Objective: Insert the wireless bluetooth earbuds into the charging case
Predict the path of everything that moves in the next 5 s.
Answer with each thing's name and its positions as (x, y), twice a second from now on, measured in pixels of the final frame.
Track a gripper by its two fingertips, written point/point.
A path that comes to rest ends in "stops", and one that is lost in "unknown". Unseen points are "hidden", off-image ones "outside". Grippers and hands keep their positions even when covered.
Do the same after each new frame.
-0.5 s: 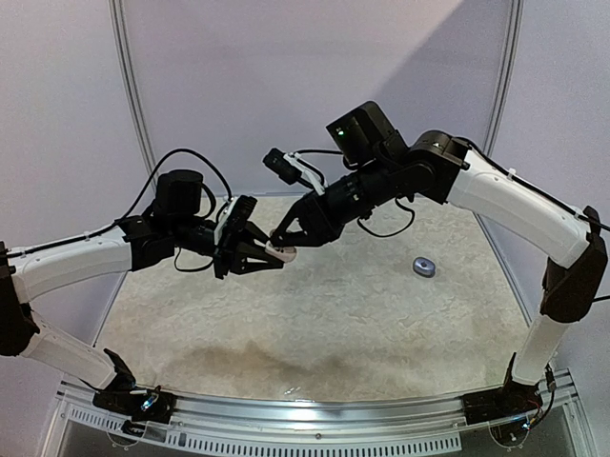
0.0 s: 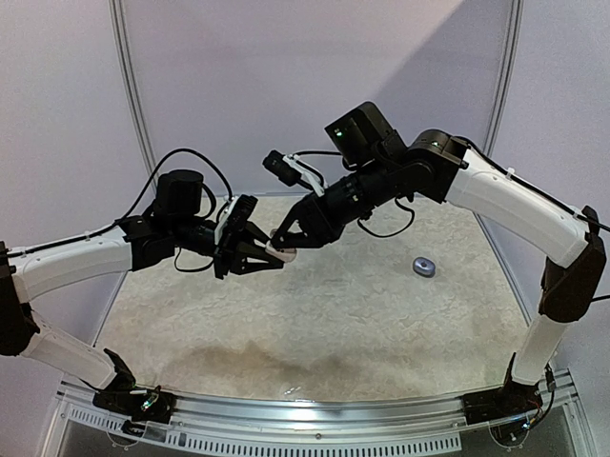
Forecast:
pink earbud charging case: (281, 249) (281, 249) (281, 248) (281, 248) (284, 238) (285, 232) (284, 231) (281, 224) (274, 207) stops
robot's left gripper: (286, 256)/(283, 264) (286, 255)/(283, 263) (285, 255)/(283, 263) (285, 254)/(283, 263) (288, 246)/(286, 254) (289, 239)/(288, 249) (287, 232)/(287, 241) (286, 229)/(284, 237) (283, 216)/(281, 223) stops
robot's right gripper: (276, 243)/(282, 237) (275, 242)/(281, 236) (275, 241)/(281, 235) (275, 241)/(281, 235) (274, 230)/(281, 225) (292, 187)/(300, 185) (272, 220)/(279, 217) (303, 219)/(319, 206) (278, 215)/(286, 203) (276, 215)/(279, 209) (277, 215)/(280, 208)

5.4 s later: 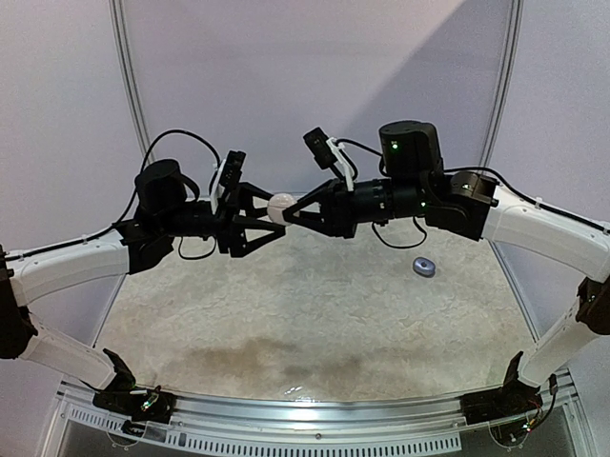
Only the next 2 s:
pink earbud charging case: (282, 209) (352, 269) (365, 303) stops
robot's left gripper: (286, 204)/(284, 230) (277, 201)/(287, 234) (274, 203)/(285, 237) (272, 202)/(284, 235) (212, 225)/(242, 237)
robot's right gripper: (286, 215)/(290, 211) (353, 271)/(357, 272) (363, 298)/(368, 302) (366, 293)/(385, 302) (415, 233)/(449, 238)

